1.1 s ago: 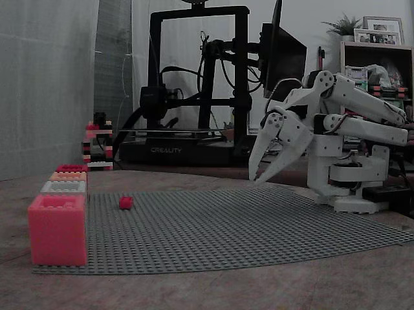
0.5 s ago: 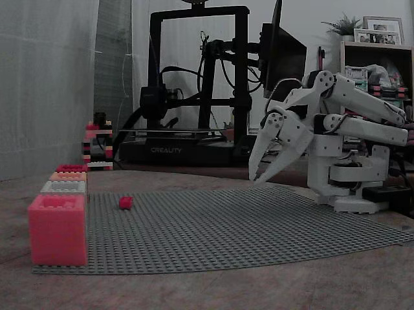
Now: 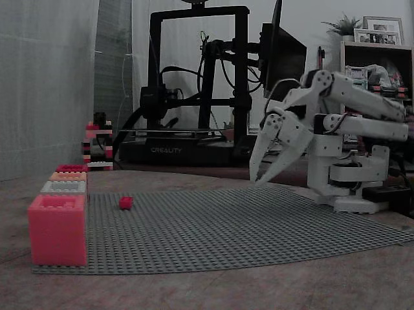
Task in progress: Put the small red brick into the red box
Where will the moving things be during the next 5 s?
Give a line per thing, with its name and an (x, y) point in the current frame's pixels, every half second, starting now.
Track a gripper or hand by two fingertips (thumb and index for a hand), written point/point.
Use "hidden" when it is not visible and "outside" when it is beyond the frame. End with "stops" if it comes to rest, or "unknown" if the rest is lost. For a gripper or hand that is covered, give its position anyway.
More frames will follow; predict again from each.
small red brick: (125, 203) (125, 203) (125, 203) (125, 203) (125, 203) (125, 203) (124, 201) (103, 164) (79, 133) (71, 139) hidden
human hand on the left: outside (345, 120)/(340, 124) (339, 128)/(334, 132) (340, 129)/(335, 132) (338, 130)/(334, 134) (339, 130)/(334, 134) (339, 129)/(334, 133) outside outside outside outside
human hand on the right: outside (388, 94)/(384, 98) (373, 92)/(369, 98) (371, 95)/(366, 99) (370, 96)/(365, 101) (368, 97)/(364, 102) (368, 98)/(364, 102) (366, 99)/(361, 104) (364, 101)/(359, 107) (363, 102)/(358, 108) (373, 98)/(368, 104)
gripper: (254, 183)/(254, 183) (197, 170)/(189, 167) (143, 195)/(121, 188) (131, 199)/(111, 193) (134, 207)/(116, 202) (131, 207)/(119, 203) (128, 208)/(120, 206) (111, 181)/(104, 178) (78, 145)/(73, 139) (71, 156)/(66, 150) (78, 164)/(76, 162)

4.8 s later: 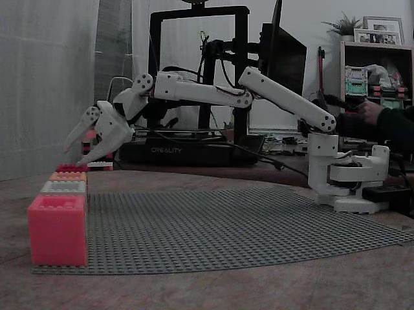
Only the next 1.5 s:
human hand on the right: (363, 102)/(358, 108) (387, 92)/(382, 98) (411, 118)/(408, 123) outside
gripper: (74, 166)/(65, 156) (108, 130)/(108, 130) (238, 174)/(238, 174) (253, 180)/(253, 180)

